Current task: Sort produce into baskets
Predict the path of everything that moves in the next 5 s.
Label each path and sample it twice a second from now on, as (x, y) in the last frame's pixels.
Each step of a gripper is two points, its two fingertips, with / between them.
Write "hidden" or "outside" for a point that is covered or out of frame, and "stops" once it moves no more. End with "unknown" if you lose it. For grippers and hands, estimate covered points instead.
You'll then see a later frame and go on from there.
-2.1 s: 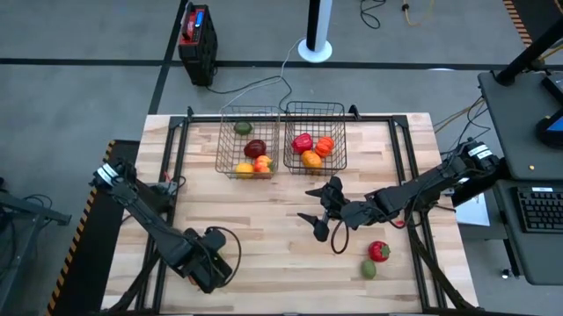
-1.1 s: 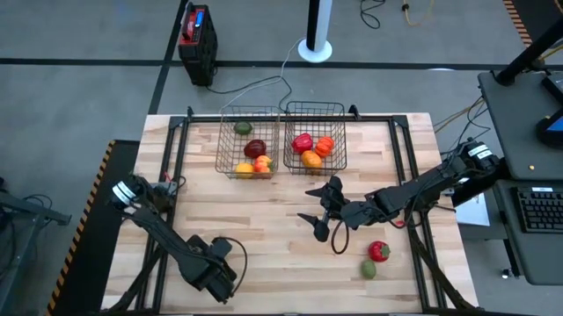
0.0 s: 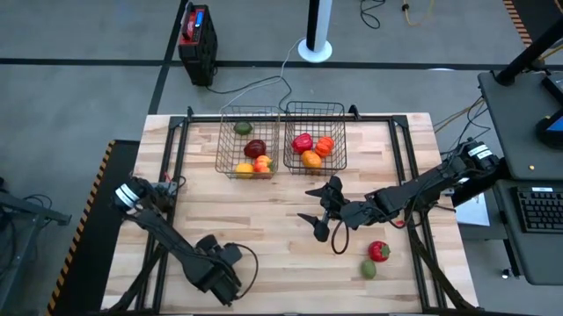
light green cucumber: hidden (250, 240) (259, 231) (267, 232) (274, 233) (279, 232) (281, 227) (288, 212) (308, 162) (315, 129) hidden
robot's left gripper: (222, 257)/(228, 266) (250, 235)/(254, 247) (264, 220)/(267, 233) (272, 227)/(272, 242) (280, 224)/(281, 239) (284, 225)/(285, 240) (283, 220)/(285, 240) (274, 217)/(276, 238) (254, 206)/(258, 225) stops
robot's right gripper: (298, 213)/(305, 193) (298, 219)/(304, 198) (304, 235)/(309, 213) (285, 252)/(288, 227) (273, 249)/(276, 224) (271, 245)/(273, 227) (271, 240)/(273, 228) (282, 222)/(286, 211) (303, 169)/(309, 162) (314, 140)/(322, 136) (318, 131)/(322, 123)

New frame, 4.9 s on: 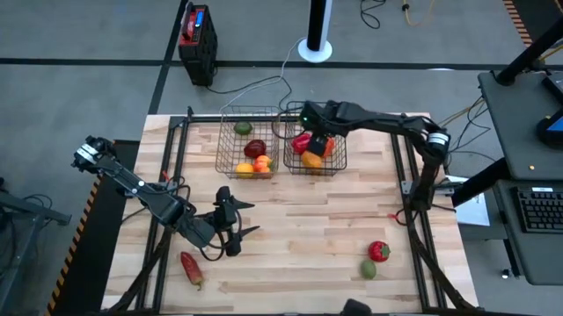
robot's left gripper: (255, 207)/(259, 226) (255, 207)/(259, 226) (254, 205)/(259, 224) (254, 205)/(259, 224) (254, 205)/(259, 224) (248, 217)/(252, 235) (221, 234)/(224, 252) (200, 238)/(204, 255) (195, 232)/(199, 249) (196, 238)/(200, 255) (197, 237)/(201, 251)
robot's right gripper: (317, 134)/(321, 126) (322, 128)/(323, 119) (319, 126)/(320, 117) (319, 128)/(321, 115) (319, 130)/(323, 116) (313, 138)/(320, 125) (306, 174)/(312, 160) (303, 195)/(309, 179) stops

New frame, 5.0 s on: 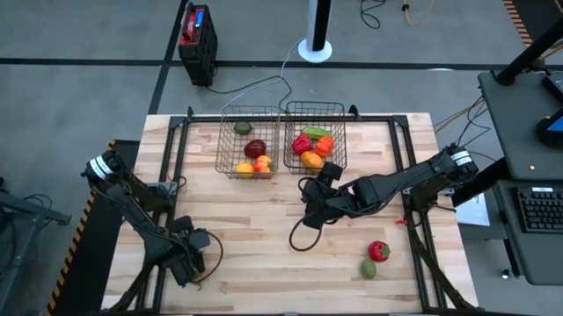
white garlic bulb: hidden hidden (240, 248) (254, 239) (261, 233) (266, 235) (270, 237) (271, 234) (283, 219) hidden hidden
robot's left gripper: (197, 237)/(201, 251) (212, 241)/(214, 251) (243, 241)/(245, 253) (272, 242)/(271, 255) (266, 229)/(267, 241) (270, 228)/(271, 241) (276, 231)/(276, 244) (275, 225)/(277, 244) (262, 215)/(268, 236) (246, 215)/(251, 234) (230, 226)/(233, 243)
robot's right gripper: (302, 198)/(309, 181) (303, 205)/(309, 188) (292, 223)/(296, 206) (290, 233)/(292, 216) (273, 244)/(276, 225) (267, 243)/(268, 227) (267, 239)/(268, 231) (268, 236)/(269, 233) (282, 221)/(283, 218) (311, 211)/(312, 210) (336, 221)/(337, 219)

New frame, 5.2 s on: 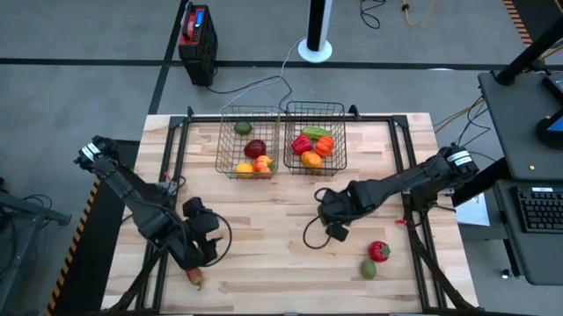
robot's left gripper: (218, 220)/(222, 237) (207, 227)/(211, 245) (208, 228)/(212, 245) (210, 228)/(214, 245) (218, 230)/(222, 247) (227, 229)/(231, 247) (238, 229)/(241, 247) (240, 227)/(243, 246) (241, 223)/(244, 241) stops
robot's right gripper: (340, 215)/(341, 213) (326, 171)/(327, 169) (332, 152)/(333, 150) (329, 156)/(334, 148) (334, 195)/(339, 185) (348, 237)/(353, 225) (373, 265)/(387, 247) (376, 255)/(394, 243) (373, 256)/(391, 248) (370, 256)/(388, 249) (366, 254)/(384, 248)

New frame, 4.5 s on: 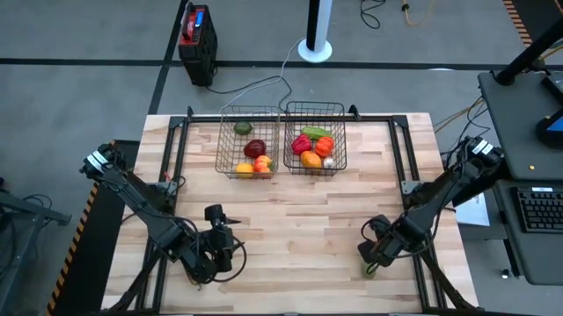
red tomato with green top: hidden hidden hidden hidden (358, 231) (320, 222) (287, 224) (274, 225) stops
robot's left gripper: (241, 223)/(244, 241) (241, 223)/(244, 241) (241, 223)/(244, 241) (241, 222)/(244, 240) (242, 221)/(245, 240) (247, 224)/(250, 242) (257, 229)/(258, 248) (262, 221)/(266, 239) (268, 217)/(274, 234) stops
robot's right gripper: (370, 256)/(388, 249) (366, 254)/(384, 248) (367, 253)/(384, 247) (367, 251)/(382, 246) (348, 237)/(362, 230) (313, 222)/(322, 210) (277, 232)/(284, 216) (268, 231)/(275, 215) stops

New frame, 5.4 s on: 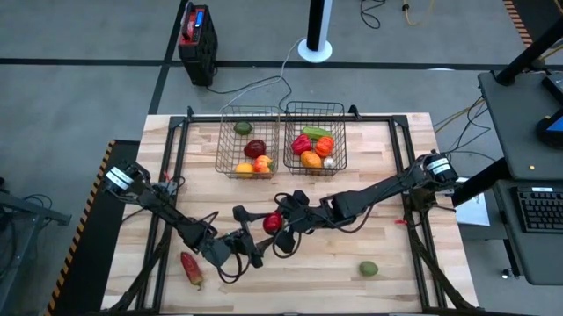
red tomato with green top: (274, 224) (274, 225) (274, 232) (261, 229) (267, 236) (282, 202) hidden hidden hidden (240, 148) (240, 148)
robot's left gripper: (272, 215)/(278, 236) (272, 217)/(278, 235) (271, 221)/(276, 241) (258, 217)/(259, 239) (265, 224)/(262, 248) (279, 192)/(281, 214) (263, 151)/(272, 167) (234, 134)/(242, 150) stops
robot's right gripper: (267, 229)/(274, 212) (266, 231)/(274, 213) (270, 230)/(276, 208) (281, 244)/(286, 219) (281, 249)/(285, 225) (291, 237)/(300, 214) (294, 236)/(303, 212) stops

